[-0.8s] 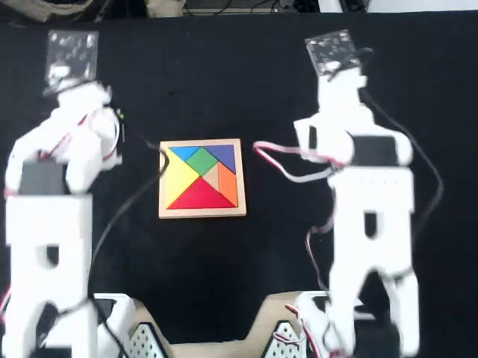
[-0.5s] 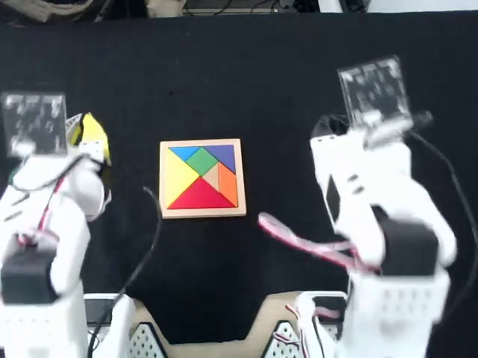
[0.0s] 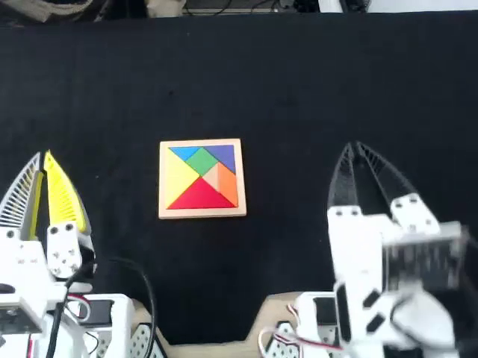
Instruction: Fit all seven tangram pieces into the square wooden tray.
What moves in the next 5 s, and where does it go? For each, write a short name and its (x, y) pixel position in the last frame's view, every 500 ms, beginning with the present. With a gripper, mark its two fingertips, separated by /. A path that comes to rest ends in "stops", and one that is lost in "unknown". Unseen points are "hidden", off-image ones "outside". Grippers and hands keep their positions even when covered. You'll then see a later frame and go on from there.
left gripper: (39, 152)/(48, 151) (57, 168)/(63, 166) (91, 169)/(98, 168) (94, 195)/(100, 194) (97, 217)/(103, 216) (101, 229)/(107, 227) (106, 240)/(112, 239) (109, 247)/(115, 246) stops
right gripper: (350, 142)/(358, 142) (319, 160)/(324, 160) (318, 158)/(324, 157) (300, 186)/(305, 184) (292, 217)/(298, 214) (295, 229)/(301, 227) (297, 242)/(303, 241) (298, 250)/(304, 248) stops

